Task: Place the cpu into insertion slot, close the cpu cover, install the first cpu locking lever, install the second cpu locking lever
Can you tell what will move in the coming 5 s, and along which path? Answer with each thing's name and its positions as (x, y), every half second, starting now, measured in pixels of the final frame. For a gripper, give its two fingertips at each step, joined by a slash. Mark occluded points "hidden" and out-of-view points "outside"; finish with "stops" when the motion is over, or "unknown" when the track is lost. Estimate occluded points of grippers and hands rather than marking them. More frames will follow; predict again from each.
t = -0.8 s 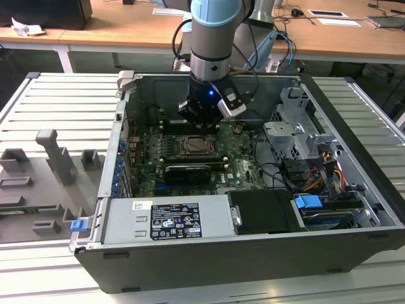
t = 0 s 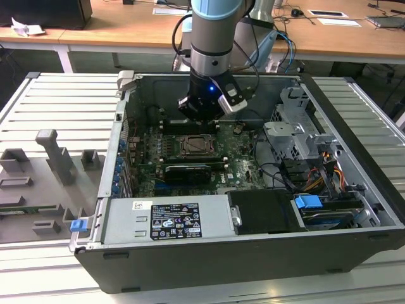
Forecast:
gripper: (203, 133)/(203, 133) (203, 134)/(203, 134) (203, 133)/(203, 133) (204, 133)/(203, 133) (204, 130)/(204, 130) (205, 134)/(205, 134) (206, 140)/(206, 140) (207, 142)/(206, 142) (207, 147)/(207, 147) (206, 146)/(205, 146) (205, 143)/(205, 143)

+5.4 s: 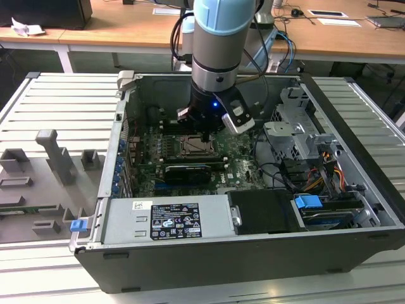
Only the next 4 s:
gripper: (205, 142)/(205, 142) (205, 144)/(205, 144) (205, 146)/(205, 146) (203, 148)/(203, 148) (198, 150)/(198, 151) (192, 155)/(192, 155) (189, 158)/(189, 158) (185, 156)/(185, 156) (182, 157)/(182, 157)

